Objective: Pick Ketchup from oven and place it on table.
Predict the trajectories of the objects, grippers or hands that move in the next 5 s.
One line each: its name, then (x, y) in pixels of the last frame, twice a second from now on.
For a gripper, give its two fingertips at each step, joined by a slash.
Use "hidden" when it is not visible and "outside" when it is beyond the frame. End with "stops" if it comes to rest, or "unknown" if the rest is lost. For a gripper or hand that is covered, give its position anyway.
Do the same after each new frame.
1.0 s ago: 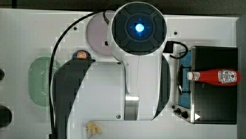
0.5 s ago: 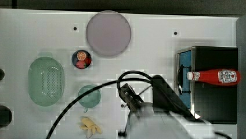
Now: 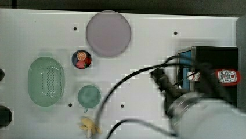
red ketchup bottle: (216, 77) (216, 77) (216, 77) (216, 77) (216, 77) (213, 77) (215, 75) (221, 74) hidden hidden hidden
gripper: (175, 107)/(159, 79) (204, 98)/(197, 74) (223, 94)/(220, 71) (230, 92)/(230, 70) (224, 92)/(226, 72) (220, 87)/(221, 71) (223, 84)/(224, 70) (230, 89)/(228, 73) (222, 72)/(218, 53) (160, 58)/(150, 41) (122, 67)/(112, 56)

